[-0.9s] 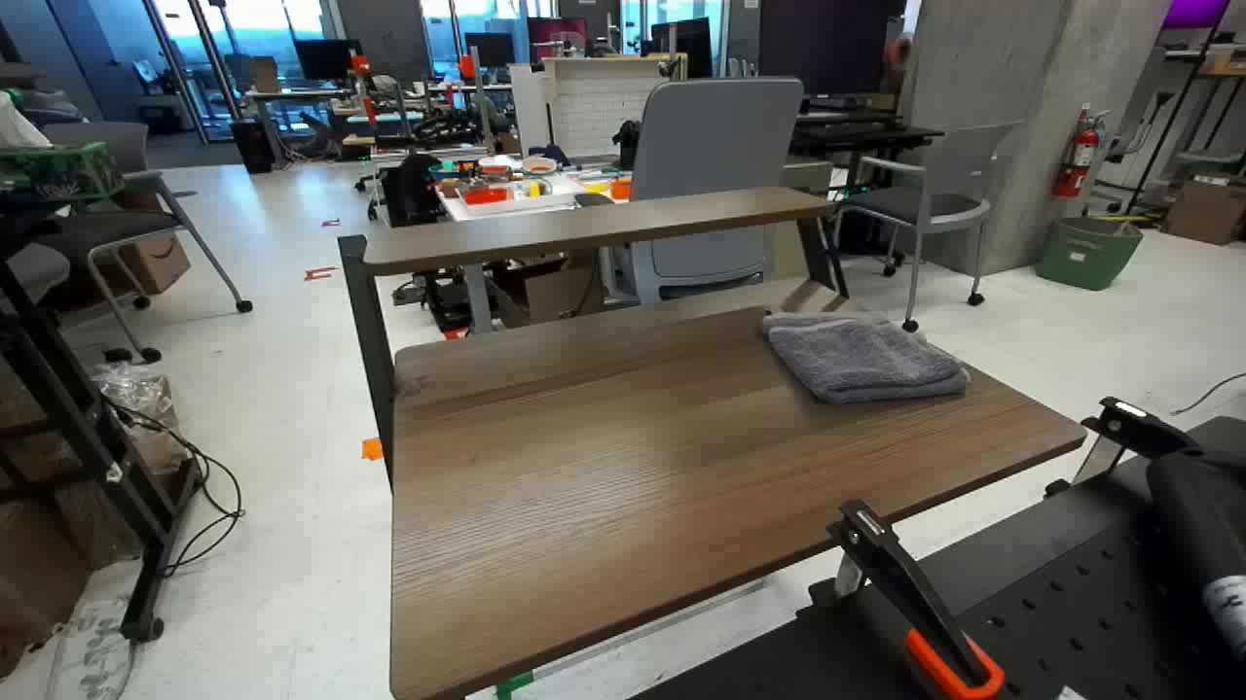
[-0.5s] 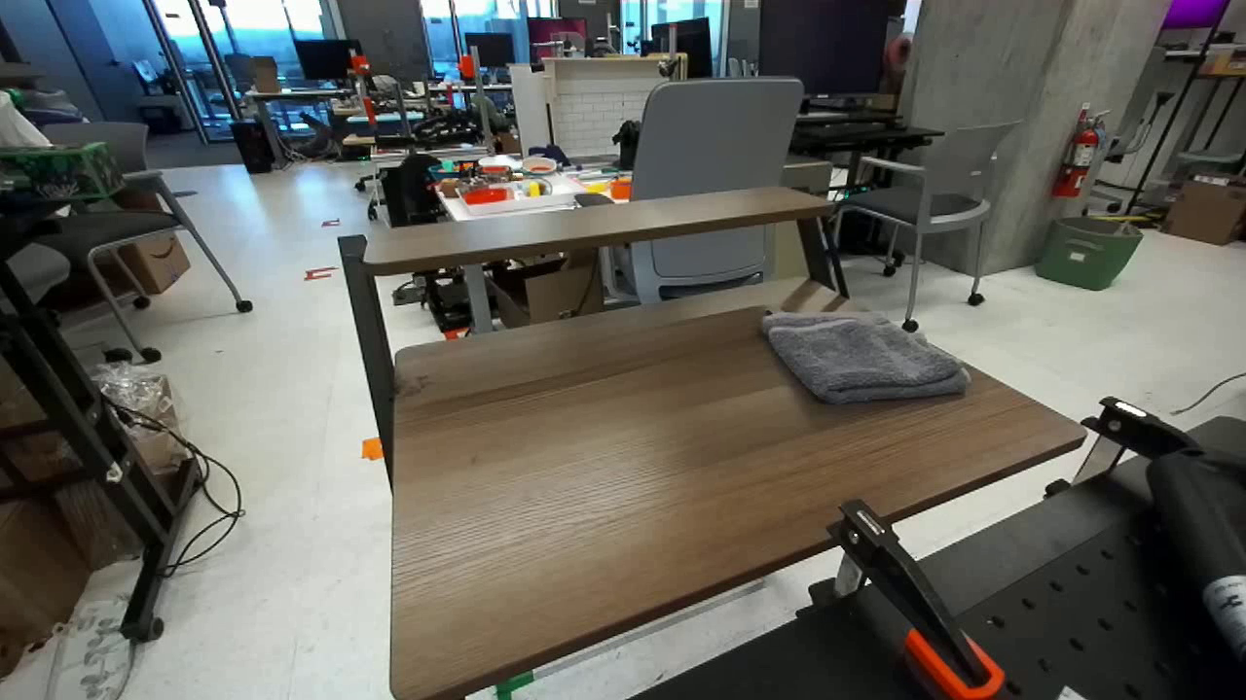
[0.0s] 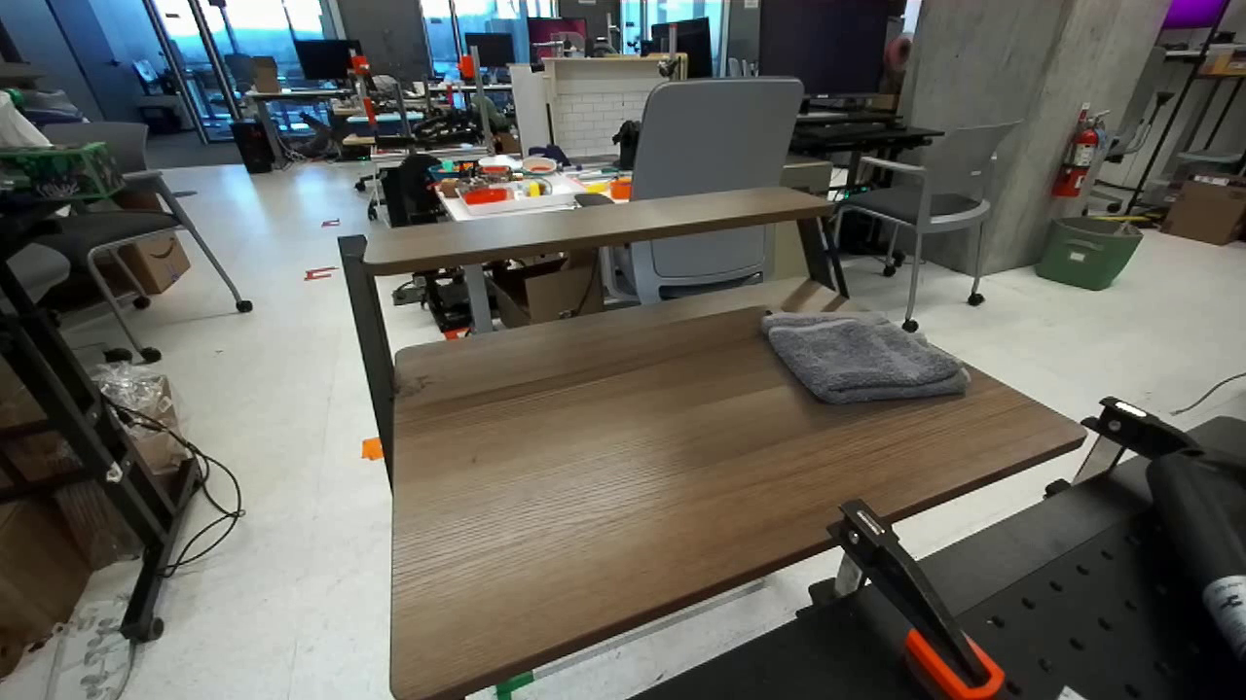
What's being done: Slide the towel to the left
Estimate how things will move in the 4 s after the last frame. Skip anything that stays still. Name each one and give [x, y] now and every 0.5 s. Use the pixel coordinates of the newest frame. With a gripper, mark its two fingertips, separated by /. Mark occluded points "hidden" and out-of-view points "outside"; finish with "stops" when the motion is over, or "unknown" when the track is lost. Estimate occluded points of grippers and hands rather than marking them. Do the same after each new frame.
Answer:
folded gray towel: [862, 358] [862, 358] [862, 358] [862, 358] [862, 358] [862, 358] [848, 358] [783, 365] [720, 377]
black robot gripper: outside [888, 56]/[1018, 78] [864, 135]/[980, 153] [838, 219]/[939, 234] [815, 296]/[903, 308] [813, 328]/[897, 340] [798, 354]/[879, 364] [736, 364]/[814, 367] [676, 377]/[751, 373]

